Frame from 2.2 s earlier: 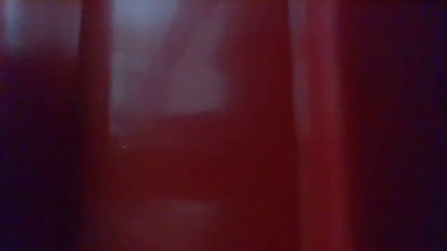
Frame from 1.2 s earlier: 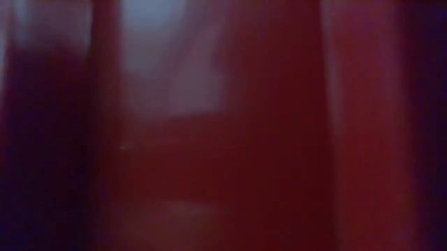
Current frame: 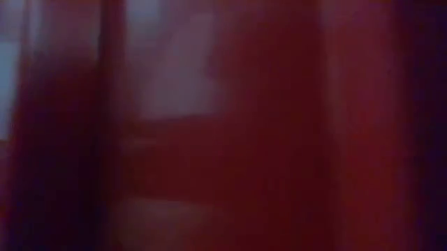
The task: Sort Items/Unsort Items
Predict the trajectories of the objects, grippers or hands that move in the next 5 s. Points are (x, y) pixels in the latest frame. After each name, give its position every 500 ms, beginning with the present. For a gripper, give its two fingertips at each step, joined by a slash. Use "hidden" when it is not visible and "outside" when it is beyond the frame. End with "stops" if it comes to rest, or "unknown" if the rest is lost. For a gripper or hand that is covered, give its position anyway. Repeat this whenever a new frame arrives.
red ribbed plastic bin: (229, 125) (218, 125) (223, 125) (223, 125) (230, 123) (240, 118) (251, 113) (288, 102) (313, 95) (314, 95) (308, 100)

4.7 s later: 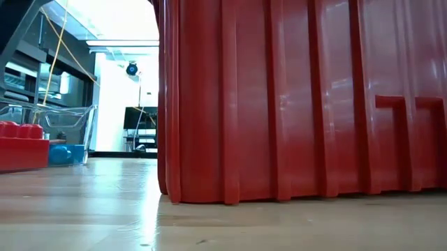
red ribbed plastic bin: (314, 95) (305, 104) (296, 112) (290, 114) (286, 115) stops

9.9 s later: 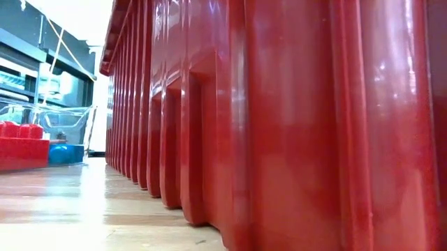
red ribbed plastic bin: (286, 115) (286, 115) (286, 115) (286, 115) (286, 115) (286, 115) (286, 115) (295, 113) (302, 107) (308, 108) (314, 113)
black robot gripper: outside outside outside outside outside outside (61, 59)/(66, 52) (101, 109)/(110, 105) (141, 120)/(142, 122) (164, 140)/(156, 140) (178, 168)/(167, 167)

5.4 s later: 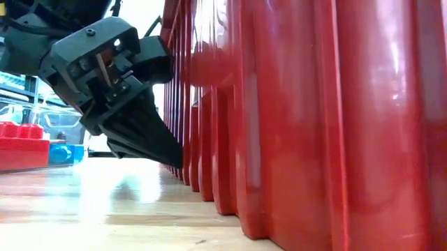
red ribbed plastic bin: (315, 113) (316, 110) (316, 107) (316, 104) (317, 100) (319, 97) (320, 99) (320, 107) (317, 112) (314, 117) (308, 115)
black robot gripper: (180, 164)/(168, 163) (186, 162)/(172, 162) (186, 162)/(172, 163) (186, 162)/(172, 163) (184, 157)/(170, 158) (179, 153)/(166, 154) (171, 160)/(160, 159) (168, 162)/(157, 160) (168, 164)/(157, 161) (168, 165)/(157, 162) (167, 162)/(157, 160)

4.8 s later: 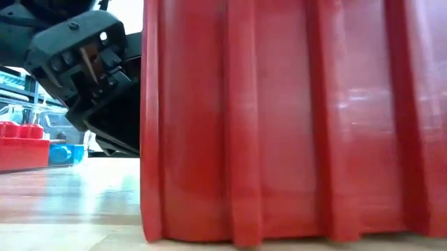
red ribbed plastic bin: (306, 115) (310, 115) (313, 115) (314, 115) (314, 115) (314, 115) (314, 115) (314, 115) (314, 115) (268, 102) (241, 94)
black robot gripper: (166, 162)/(157, 160) (167, 162)/(158, 160) (169, 162)/(159, 160) (170, 162)/(161, 160) (165, 165)/(156, 163) (146, 157)/(142, 156) (146, 73)/(142, 72) (148, 39)/(148, 38) (151, 6)/(153, 3) outside outside

